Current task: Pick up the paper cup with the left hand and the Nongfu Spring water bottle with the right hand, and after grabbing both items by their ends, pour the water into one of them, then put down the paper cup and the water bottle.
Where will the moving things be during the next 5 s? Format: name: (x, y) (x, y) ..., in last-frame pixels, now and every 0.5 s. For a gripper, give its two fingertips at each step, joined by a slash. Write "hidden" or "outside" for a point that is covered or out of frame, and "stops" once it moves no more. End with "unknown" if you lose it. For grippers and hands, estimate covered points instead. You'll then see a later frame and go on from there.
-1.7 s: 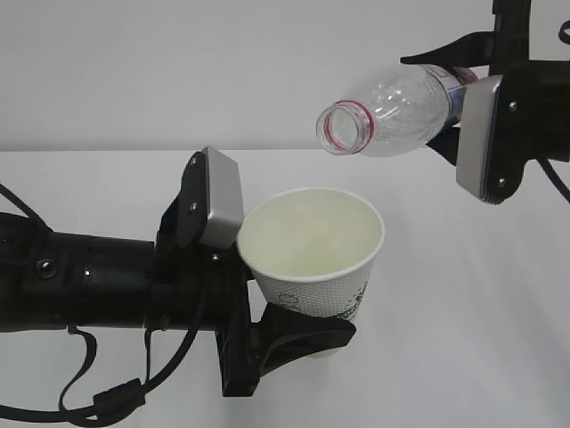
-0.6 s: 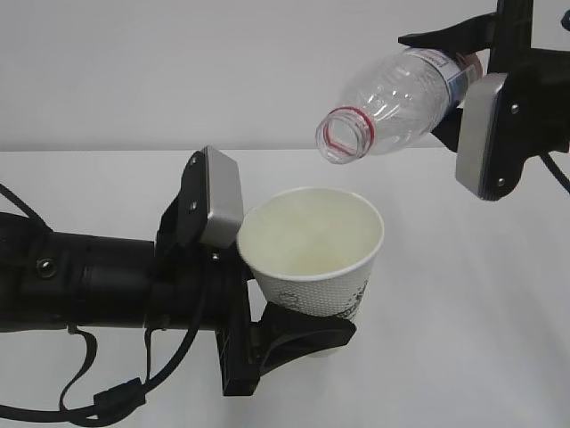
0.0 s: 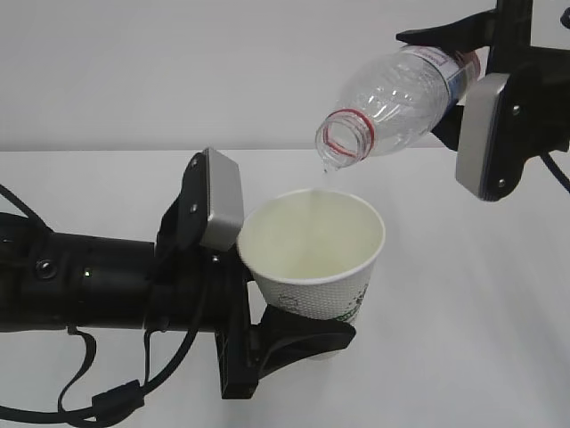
white paper cup: (313, 270) (313, 273) (313, 274) (313, 275) (314, 276) (315, 283) stops
robot's left gripper: (329, 277)/(347, 336) (330, 280)/(347, 341) (332, 280)/(349, 341) (332, 281)/(349, 342) (332, 281)/(348, 342) (333, 291)/(347, 354) stops

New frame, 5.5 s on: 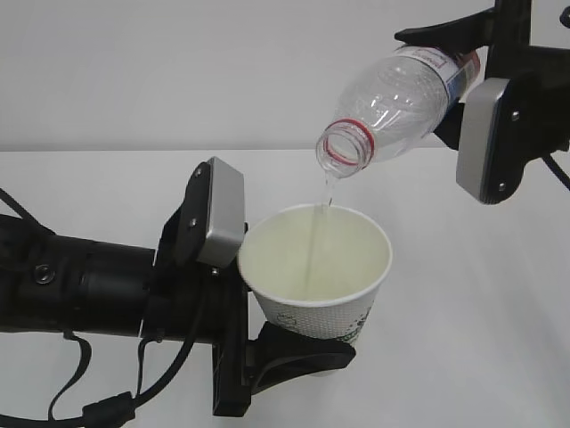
white paper cup: (315, 285) (315, 285) (315, 285) (315, 286) (315, 288) (315, 295) stops
robot's left gripper: (333, 291)/(347, 355) (333, 291)/(347, 355) (333, 291)/(347, 355) (333, 291)/(347, 355) (331, 293)/(344, 356) (331, 300)/(342, 365) stops

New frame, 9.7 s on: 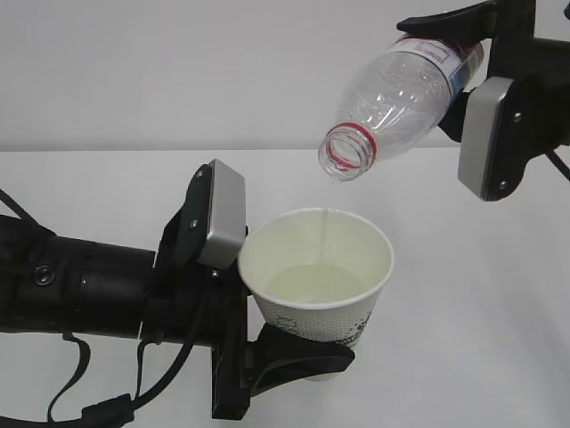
clear water bottle with red label: (407, 102) (407, 103) (407, 103) (407, 103) (407, 104) (407, 106) (407, 106) (408, 95) (412, 66) (420, 39) (431, 35)
robot's right gripper: (403, 91)/(405, 35) (403, 91)/(405, 35) (404, 89)/(405, 34) (404, 89)/(405, 33) (404, 88)/(405, 34) (404, 88)/(404, 34) (404, 88)/(404, 34) (401, 87)/(404, 30) (396, 84)/(406, 23) (392, 85)/(410, 24) (393, 87)/(417, 33)

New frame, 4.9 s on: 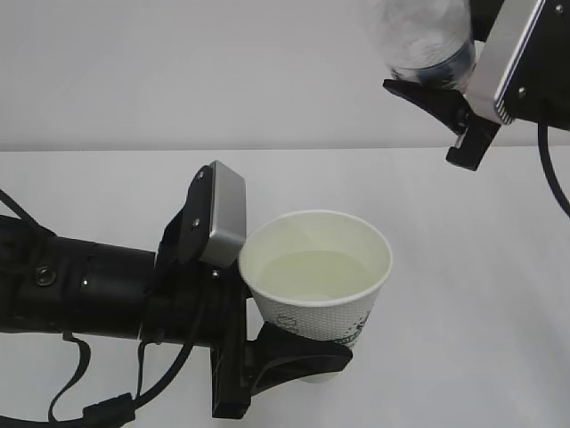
white paper cup: (315, 291) (315, 291) (315, 291) (315, 291) (315, 291) (315, 291) (315, 287) (314, 279) (313, 276) (313, 273) (312, 270)
clear water bottle with red label: (427, 29) (443, 51) (458, 73) (489, 90) (523, 105) (533, 107) (544, 107) (550, 112) (540, 121) (517, 124) (494, 126)
robot's left gripper: (331, 297)/(345, 356) (330, 297)/(344, 356) (330, 297)/(344, 356) (330, 297)/(344, 356) (330, 297)/(344, 356) (330, 297)/(344, 356) (330, 295)/(344, 353) (329, 285)/(346, 340) (329, 284)/(346, 339) (328, 277)/(347, 329) (328, 277)/(347, 329)
robot's right gripper: (394, 88)/(416, 31) (397, 90)/(423, 40) (418, 128)/(449, 91) (440, 155)/(478, 133) (475, 164)/(518, 149) (483, 161)/(527, 147) (487, 159)/(532, 146) (502, 156)/(548, 145) (489, 167)/(533, 158) (472, 172)/(513, 164) (450, 164)/(488, 157)

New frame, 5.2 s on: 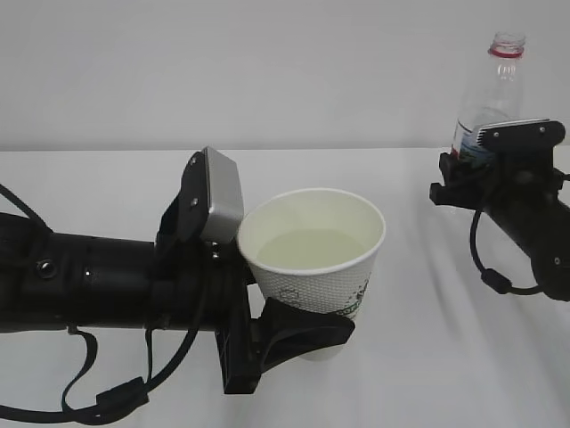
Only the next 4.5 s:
white paper cup: (312, 268) (311, 268) (311, 268) (311, 268) (311, 269) (310, 269) (309, 270) (309, 270) (308, 269) (303, 250)
clear water bottle with red label: (484, 128) (475, 133) (466, 139) (461, 143) stops
robot's left gripper: (328, 277)/(347, 329) (327, 276)/(346, 328) (326, 276)/(345, 327) (325, 276)/(345, 327) (325, 276)/(344, 327) (324, 277)/(343, 327) (321, 278)/(340, 328) (321, 278)/(340, 328) (321, 278)/(340, 328) (315, 261)/(337, 307)
robot's right gripper: (443, 166)/(479, 160) (429, 169)/(463, 163) (425, 174)/(459, 168) (422, 161)/(468, 155) (423, 151)/(470, 144) (433, 124)/(483, 116) (448, 140)/(501, 129) (482, 155)/(540, 143) (507, 180)/(567, 170) (508, 187)/(567, 177)

